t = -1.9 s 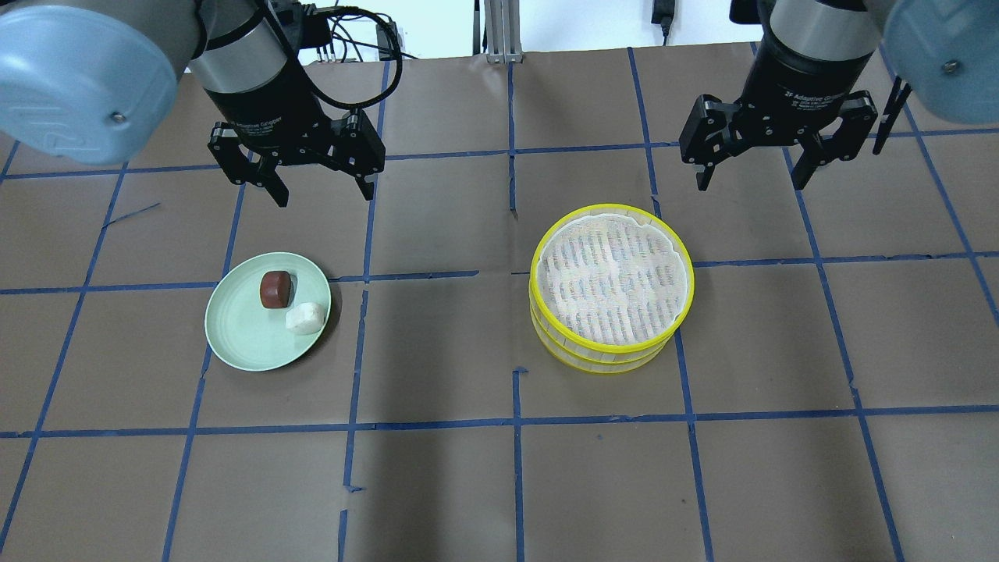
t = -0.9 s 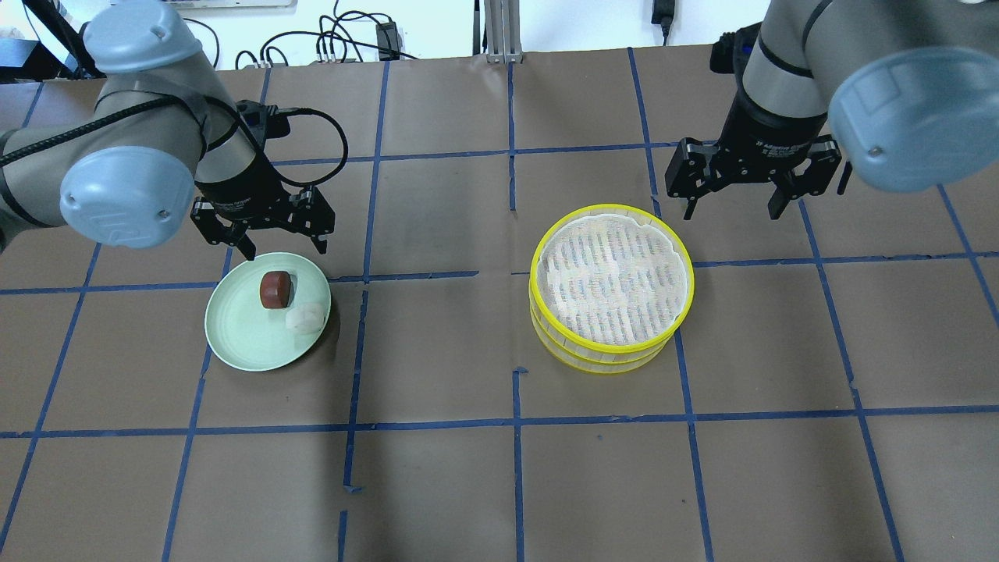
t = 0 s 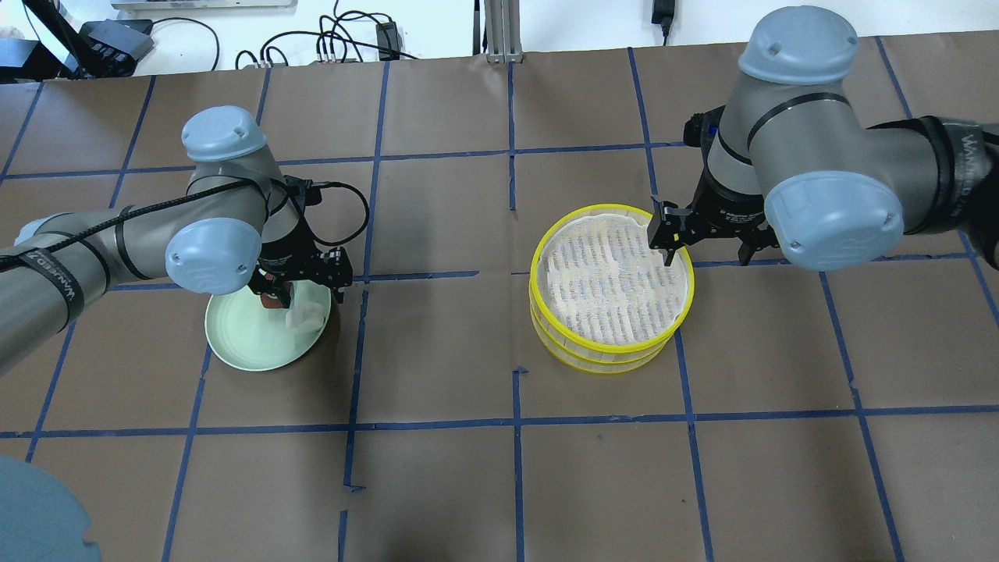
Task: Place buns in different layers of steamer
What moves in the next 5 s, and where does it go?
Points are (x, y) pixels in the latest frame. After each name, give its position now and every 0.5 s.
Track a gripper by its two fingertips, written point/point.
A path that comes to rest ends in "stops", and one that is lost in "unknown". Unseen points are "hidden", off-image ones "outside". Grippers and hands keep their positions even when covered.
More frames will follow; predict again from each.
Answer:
white bun: (304, 318) (304, 318) (304, 318) (305, 318) (306, 318) (301, 313) (335, 297) (385, 278) (543, 278) (611, 278) hidden
yellow-rimmed steamer layer: (610, 283) (610, 283) (610, 283) (610, 283) (609, 283) (611, 278) (656, 261) (712, 241) (735, 247) (740, 248) (702, 253)
robot's left gripper: (290, 303)/(340, 298) (296, 316)/(338, 312) (294, 312)/(335, 308) (292, 312)/(334, 308) (295, 317)/(332, 314) (305, 317)/(311, 317) (294, 296)/(299, 296) (390, 275)/(395, 274) (560, 274)/(564, 272) (580, 283)/(603, 272) (509, 260)/(564, 232)
robot's right gripper: (670, 257)/(739, 258) (668, 267)/(728, 267) (677, 276)/(707, 277) (677, 280)/(702, 280) (686, 280)/(692, 280) (688, 274)/(693, 275) (707, 254)/(712, 254) (796, 240)/(802, 241) (820, 241)/(827, 241) (824, 240)/(830, 240) (802, 251)/(808, 251)

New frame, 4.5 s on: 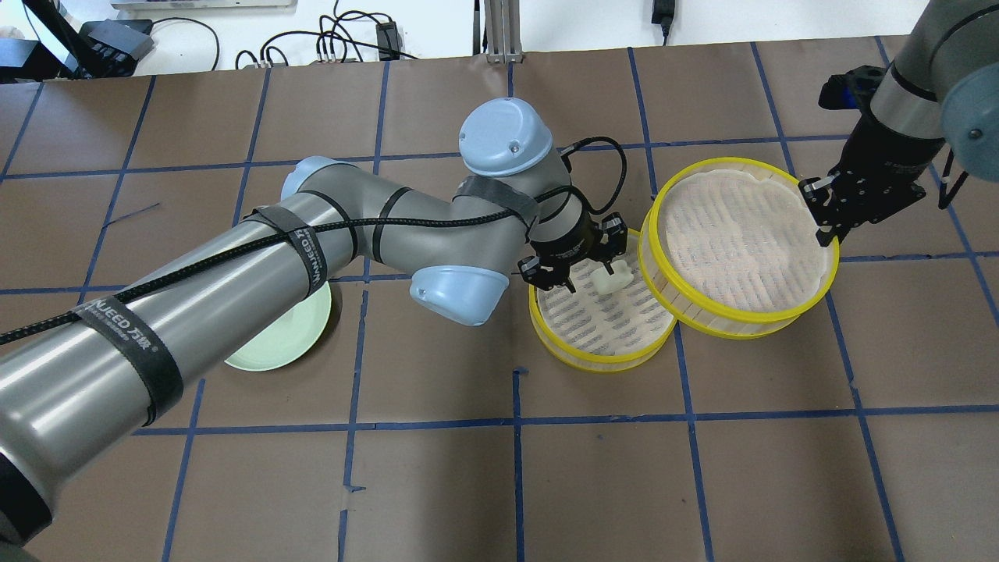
brown bun: hidden hidden hidden (276, 289) (276, 289) (276, 289) (277, 288) (279, 288) (279, 286) (272, 274) (266, 251)
yellow-rimmed steamer layer: (740, 248) (701, 253) (663, 258) (627, 264) (619, 277) (617, 282) stops
robot's left gripper: (580, 283)/(603, 271) (508, 260)/(563, 231) (378, 234)/(435, 219) (269, 254)/(322, 251) (249, 282)/(297, 281) (258, 292)/(301, 290) (273, 290)/(289, 290) (276, 289)/(283, 288) (275, 285)/(282, 285) (272, 279)/(279, 279) (258, 251)/(265, 251)
robot's right gripper: (824, 240)/(830, 240) (802, 251)/(808, 251) (751, 255)/(757, 255) (707, 260)/(712, 260) (697, 272)/(702, 272) (694, 278)/(699, 278) (694, 276)/(700, 276) (687, 276)/(693, 275) stops

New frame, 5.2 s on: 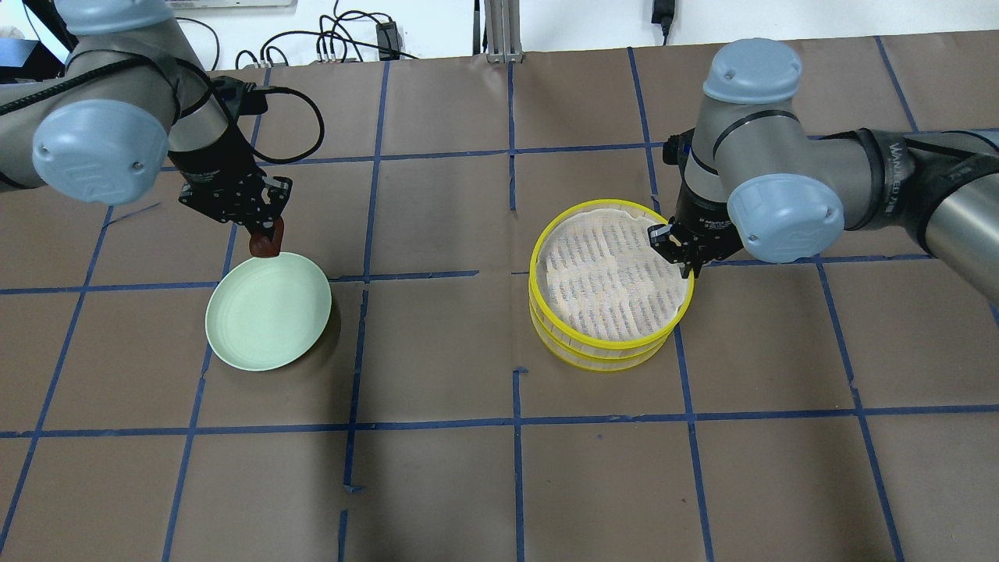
brown bun: (267, 237) (299, 242) (331, 247) (413, 251) (532, 263) (560, 273) (583, 291) (601, 303) stops
robot's left gripper: (263, 239)/(270, 238) (300, 241)/(308, 241) (324, 244)/(332, 244) (400, 247)/(407, 246) (544, 258)/(551, 254) (563, 271)/(596, 256) (526, 258)/(590, 228) (436, 221)/(505, 200) (294, 183)/(369, 181) (245, 183)/(322, 184) (245, 185)/(322, 186)
robot's right gripper: (687, 271)/(692, 271) (687, 275)/(693, 274) (678, 278)/(697, 277) (676, 247)/(742, 245) (701, 213)/(778, 213) (706, 202)/(787, 202) (712, 187)/(797, 186) (715, 175)/(800, 174) stops

